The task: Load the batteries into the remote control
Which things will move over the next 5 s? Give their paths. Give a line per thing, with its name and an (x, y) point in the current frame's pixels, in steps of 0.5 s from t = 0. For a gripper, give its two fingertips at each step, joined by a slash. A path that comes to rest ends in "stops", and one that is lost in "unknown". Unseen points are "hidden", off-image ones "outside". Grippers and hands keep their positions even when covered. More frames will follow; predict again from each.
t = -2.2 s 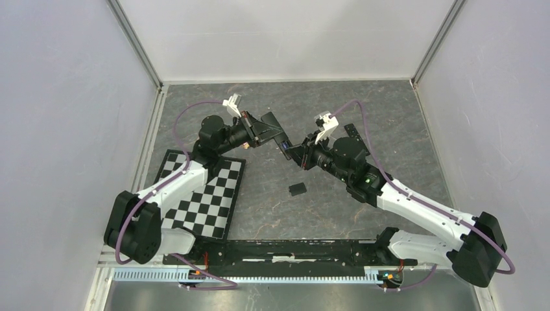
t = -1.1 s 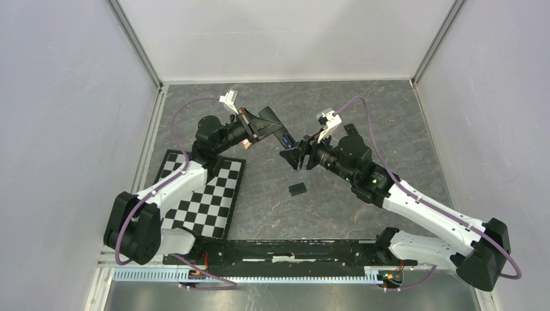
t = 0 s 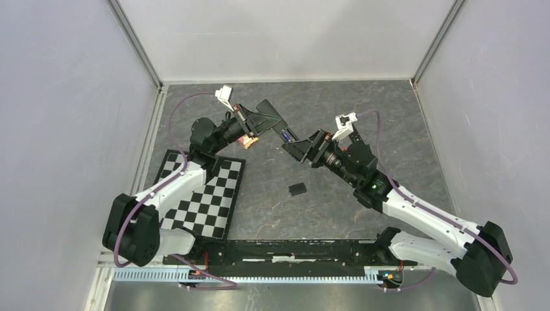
black remote control with open battery compartment: (278, 124) (278, 125) (278, 126) (279, 129) (277, 128) (275, 130) (274, 132) (270, 138) (262, 145) stops
blue-purple battery: (287, 137) (288, 142) (288, 144) (289, 146) (287, 144) (285, 146) (283, 148) (279, 152) (269, 160) stops
robot's left gripper: (281, 117)/(281, 117) (282, 120)/(282, 120) (282, 120)/(282, 120) (283, 122)/(283, 122) (281, 121)/(281, 121) (281, 125)/(281, 125) (279, 127)/(279, 127) (273, 132)/(274, 132) (264, 139)/(264, 139) stops
robot's right gripper: (284, 144)/(296, 146) (280, 132)/(290, 137) (280, 133)/(285, 137) (282, 136)/(284, 137) (285, 138)/(292, 138) (287, 144)/(292, 140) (284, 146)/(285, 145) (292, 142)/(304, 136) (327, 142)/(345, 143) (335, 142)/(353, 147) (340, 145)/(351, 150)

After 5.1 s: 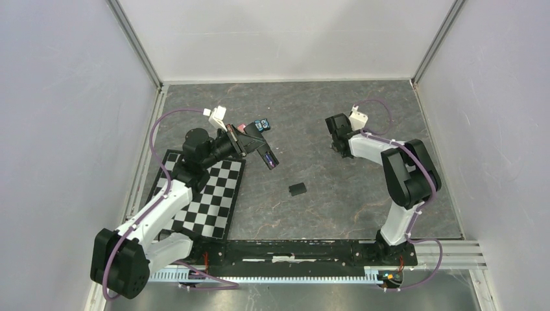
black remote control with open battery compartment: (261, 146) (261, 146) (261, 146) (262, 147) (264, 147) (269, 147) (274, 148) stops
blue-purple battery: (269, 161) (269, 161) (269, 161) (270, 161) (272, 161) (277, 161) (282, 161) stops
robot's left gripper: (264, 141)/(265, 140) (264, 140)/(264, 140) (264, 140)/(265, 140) (265, 141)/(265, 141) (267, 142)/(267, 141) (276, 143)/(276, 143) stops
robot's right gripper: (340, 146)/(351, 150) (343, 147)/(343, 147) (329, 157)/(329, 157) (322, 168)/(326, 167) (324, 168)/(324, 168) (306, 161)/(306, 161) (293, 158)/(293, 158) (289, 159)/(289, 159) stops

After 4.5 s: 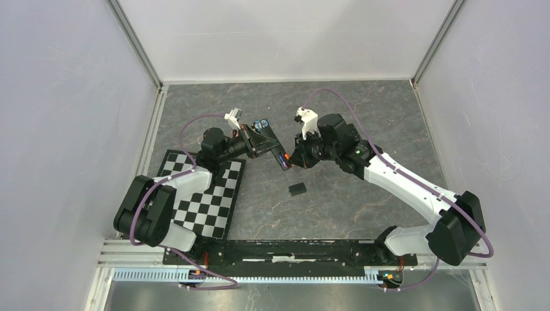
black remote control with open battery compartment: (273, 148) (273, 145) (274, 145) (274, 144) (274, 145) (275, 145) (274, 140) (274, 135) stops
blue-purple battery: (282, 161) (282, 158) (282, 157) (283, 156) (283, 157) (285, 157) (284, 151) (284, 143) stops
orange-red battery: (288, 158) (287, 158) (287, 157) (287, 156) (288, 157) (289, 157) (288, 150) (287, 141) stops
robot's left gripper: (279, 143)/(280, 142) (278, 140)/(279, 140) (279, 141)/(279, 140) (279, 139)/(279, 139) (279, 141)/(279, 140) (280, 142)/(280, 141) (280, 135)/(280, 134) (277, 129)/(277, 128) stops
robot's right gripper: (289, 160)/(289, 160) (289, 160)/(289, 160) (287, 160)/(289, 159) (286, 158)/(290, 156) (288, 153)/(293, 151) (287, 148)/(297, 144) (293, 152)/(308, 149) (296, 140)/(304, 136) (290, 136)/(296, 135) (288, 134)/(293, 134) (287, 134)/(290, 134)

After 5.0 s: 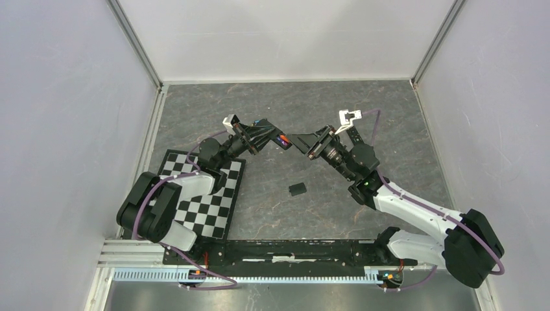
black remote control with open battery compartment: (273, 134) (272, 133) (273, 134) (272, 138) (263, 142) (248, 147) stops
blue-purple battery: (282, 142) (281, 141) (282, 144) (281, 151) (272, 156) (259, 160) stops
orange-red battery: (284, 139) (283, 138) (284, 142) (283, 149) (274, 154) (260, 158) stops
small black battery cover: (297, 189) (297, 189) (297, 189) (297, 189) (297, 189) (297, 189) (300, 184) (303, 178) (307, 172) stops
robot's left gripper: (277, 129)/(276, 128) (276, 128)/(276, 127) (276, 125)/(276, 125) (276, 131)/(276, 130) (259, 140)/(260, 140) (246, 144)/(246, 143) stops
robot's right gripper: (287, 134)/(290, 134) (286, 136)/(288, 136) (287, 138)/(289, 138) (287, 142)/(301, 139) (293, 160)/(305, 143) (299, 195)/(301, 175) (297, 187)/(298, 178) (301, 176)/(308, 167) (298, 168)/(309, 157) (305, 175)/(313, 166) (308, 173)/(312, 168)

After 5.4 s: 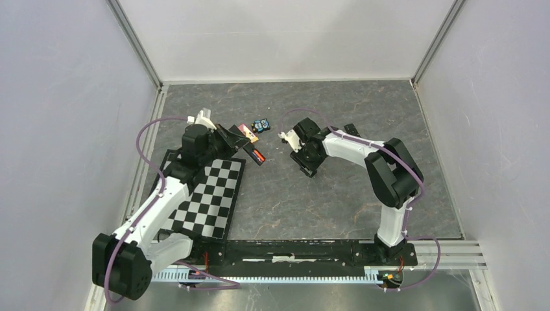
black remote control with open battery compartment: (248, 145) (263, 154) (270, 161) (276, 163) (287, 166) (289, 171) (285, 177) stops
blue-purple battery: (258, 157) (270, 167) (276, 175) (282, 175) (293, 178) (296, 183) stops
orange-red battery: (260, 155) (272, 166) (278, 173) (284, 174) (295, 177) (298, 182) stops
small black battery cover: (308, 171) (311, 175) (312, 174) hidden hidden hidden hidden hidden (338, 155) stops
robot's left gripper: (248, 140)/(248, 140) (266, 149)/(267, 149) (272, 157)/(272, 157) (272, 156)/(273, 156) (288, 162)/(288, 162) (291, 168)/(292, 168) (282, 176)/(288, 170) (266, 181)/(281, 168) (270, 161)/(287, 153) (284, 160)/(298, 154) (290, 156)/(303, 151)
robot's right gripper: (308, 172)/(313, 168) (310, 177)/(314, 172) (311, 178)/(322, 168) (322, 139)/(334, 138) (325, 135)/(328, 134) (325, 141)/(326, 140) (331, 156)/(333, 155) (331, 157)/(346, 152) (332, 157)/(344, 152) stops

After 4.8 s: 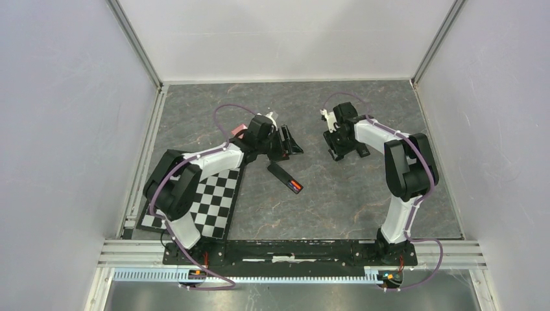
small black battery cover: (337, 155) (329, 162) (324, 170) (323, 169) (322, 169) (322, 169) (320, 166) (315, 172) (306, 174) (302, 163) (309, 159)
robot's left gripper: (290, 157)/(303, 152) (294, 156)/(306, 151) (299, 162)/(309, 157) (296, 161)/(307, 156) (293, 160)/(303, 155) (293, 160)/(303, 154) (296, 160)/(306, 155) (287, 158)/(297, 153) (261, 159)/(271, 152) stops
robot's right gripper: (334, 158)/(341, 155) (332, 161)/(338, 158) (326, 176)/(330, 174) (317, 169)/(330, 160) (318, 173)/(329, 163) (321, 172)/(328, 167) (319, 169)/(324, 165) (318, 177)/(323, 173) (302, 186)/(306, 181) (299, 156)/(310, 150) (301, 153)/(303, 153)

